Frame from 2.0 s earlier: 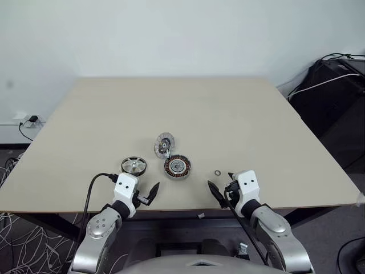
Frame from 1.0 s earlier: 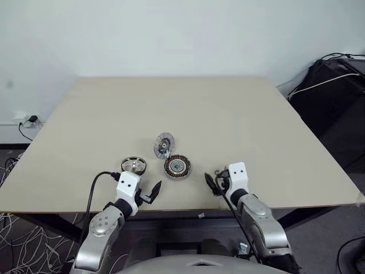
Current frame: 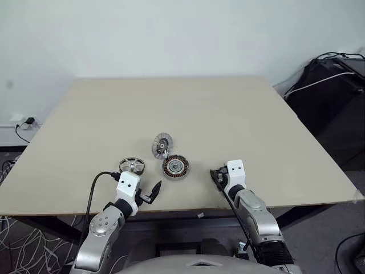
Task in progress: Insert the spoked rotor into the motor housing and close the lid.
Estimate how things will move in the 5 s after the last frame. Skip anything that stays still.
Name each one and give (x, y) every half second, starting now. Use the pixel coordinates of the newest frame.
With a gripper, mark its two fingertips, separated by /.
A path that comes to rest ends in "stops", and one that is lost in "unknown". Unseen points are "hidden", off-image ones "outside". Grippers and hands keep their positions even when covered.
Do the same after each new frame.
left gripper: (136, 173)/(161, 180) (137, 173)/(162, 181) (137, 173)/(162, 180) (137, 173)/(162, 180) (137, 173)/(162, 180) (138, 173)/(163, 180) (139, 172)/(163, 180) (139, 172)/(163, 179) (141, 172)/(164, 180) (143, 172)/(164, 181) (144, 172)/(165, 181)
right gripper: (210, 170)/(214, 170) (200, 161)/(203, 160) (173, 165)/(176, 163) (171, 165)/(174, 163) (169, 164)/(172, 162) (167, 162)/(170, 160) (168, 162)/(171, 160) (169, 163)/(172, 162) (170, 165)/(174, 163) stops

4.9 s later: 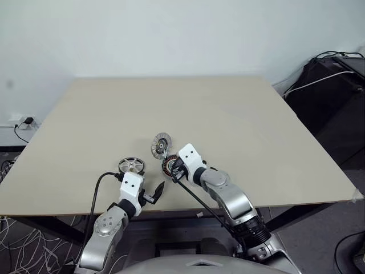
spoked rotor: (132, 167) (132, 167) (132, 167) (132, 167) (132, 166) (133, 165) (137, 161) (157, 157) (177, 154) (178, 160) (177, 161)
left gripper: (144, 172)/(165, 181) (144, 172)/(165, 181) (145, 172)/(165, 181) (144, 172)/(163, 180) (139, 170)/(152, 175) (135, 168)/(141, 169) (135, 167)/(137, 167) (153, 164)/(155, 163) (171, 161)/(173, 159) (174, 166)/(176, 164) (173, 167)/(175, 165)
right gripper: (172, 166)/(175, 164) (169, 165)/(173, 162) (172, 166)/(175, 164) (173, 165)/(176, 163) (178, 165)/(181, 163) (183, 165)/(187, 162) (187, 164)/(191, 162) (192, 165)/(196, 162) (197, 165)/(202, 163) stops

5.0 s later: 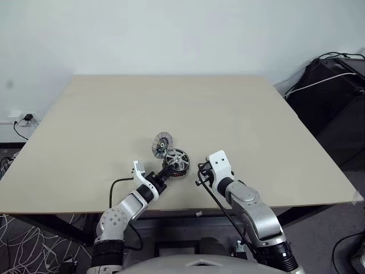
spoked rotor: (177, 161) (182, 165) (193, 170) (185, 171) (184, 171) (185, 170) (184, 171) (182, 172) (185, 170) (186, 168) (186, 159)
left gripper: (173, 167)/(175, 165) (177, 166)/(179, 164) (166, 160)/(169, 160) (160, 167)/(169, 166) (158, 166)/(168, 168) (152, 169)/(165, 173) stops
right gripper: (198, 165)/(204, 163) (198, 165)/(204, 163) (198, 165)/(206, 160) (188, 163)/(199, 156) (190, 171)/(200, 164) (185, 179)/(196, 171) (187, 179)/(197, 171) (188, 179)/(198, 171) (189, 176)/(193, 172) (190, 175)/(193, 173) (192, 167)/(195, 164)

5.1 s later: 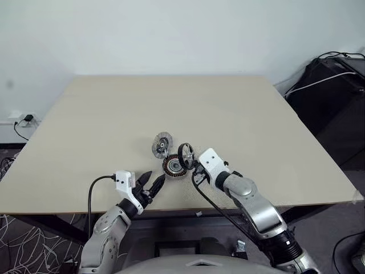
spoked rotor: (186, 156) (177, 163) (176, 162) (176, 163) stops
left gripper: (152, 171)/(165, 175) (153, 171)/(165, 175) (153, 171)/(166, 175) (153, 171)/(166, 175) (153, 172)/(166, 175) (153, 172)/(166, 175) (153, 173)/(166, 175) (152, 173)/(165, 176) (151, 173)/(165, 181) (153, 172)/(167, 183) (155, 174)/(169, 186)
right gripper: (192, 164)/(195, 162) (182, 167)/(184, 164) (182, 166)/(184, 163) (183, 166)/(184, 163) (183, 167)/(183, 161) (182, 170)/(183, 154) (181, 168)/(184, 148) (177, 170)/(187, 152) (173, 166)/(181, 153) (179, 163)/(188, 152) (180, 175)/(185, 158)

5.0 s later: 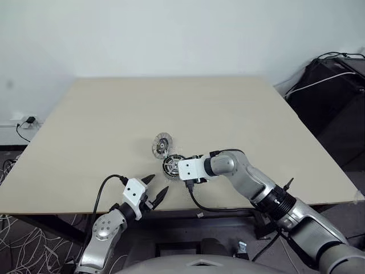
spoked rotor: (175, 166) (176, 166) (177, 163) (188, 156) (186, 172) (183, 171) (180, 169) (179, 169) (176, 167) stops
motor housing with copper coils: (176, 167) (176, 167) (177, 165) (187, 159) (185, 175) (182, 173) (180, 171) (179, 171) (176, 168) stops
round gray motor lid: (162, 146) (162, 146) (172, 142) (198, 136) (201, 155) (201, 156) (200, 158) (201, 160) (197, 155) stops
left gripper: (155, 174)/(169, 186) (155, 176)/(169, 187) (156, 175)/(171, 185) (157, 174)/(172, 185) (158, 176)/(172, 187) (158, 177)/(172, 188) (158, 179)/(172, 189) stops
right gripper: (180, 175)/(185, 158) (182, 176)/(188, 159) (181, 172)/(185, 160) (184, 166)/(190, 154) (178, 176)/(184, 163) (178, 176)/(183, 163) (179, 176)/(184, 163) (180, 179)/(185, 166) (180, 178)/(184, 167) (179, 175)/(184, 164) (172, 171)/(178, 162)

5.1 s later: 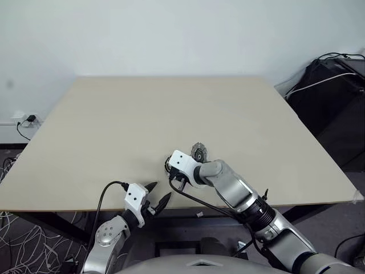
round gray motor lid: (199, 157) (199, 158) (199, 158) (199, 158) (197, 158) (185, 161) (176, 166) stops
right gripper: (171, 171)/(177, 162) (166, 164)/(171, 159) (164, 157)/(168, 153) (216, 149)/(220, 146) (202, 158)/(205, 154) (177, 158)/(179, 155) (171, 164)/(174, 161) (169, 161)/(175, 151) (167, 171)/(177, 152) (169, 172)/(179, 155) (169, 169)/(179, 155)

